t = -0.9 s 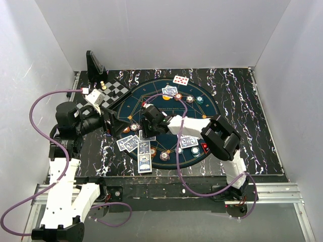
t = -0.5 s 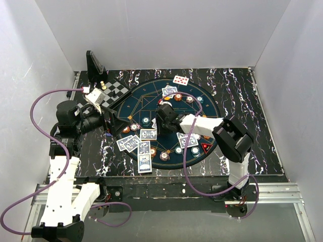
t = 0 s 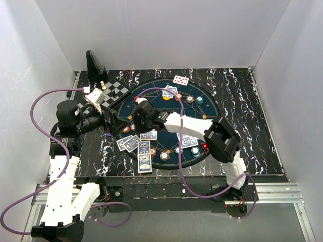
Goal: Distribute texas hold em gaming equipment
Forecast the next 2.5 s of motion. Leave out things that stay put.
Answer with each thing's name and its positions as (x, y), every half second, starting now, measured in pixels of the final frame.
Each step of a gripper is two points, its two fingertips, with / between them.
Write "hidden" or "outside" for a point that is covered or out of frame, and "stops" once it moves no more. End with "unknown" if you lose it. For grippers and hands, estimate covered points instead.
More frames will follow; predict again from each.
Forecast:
blue-backed playing card: (148, 135) (148, 135) (148, 135) (156, 132) (165, 129) (168, 129)
left gripper: (130, 123)/(116, 137) (130, 123)/(116, 137) (130, 124)/(115, 138) (130, 125)/(115, 138) (130, 125)/(115, 138) (123, 123)/(113, 134)
right gripper: (136, 133)/(140, 134) (136, 135)/(140, 136) (135, 136)/(139, 138) (144, 133)/(147, 135) (152, 128)/(156, 129) (161, 128)/(166, 129)

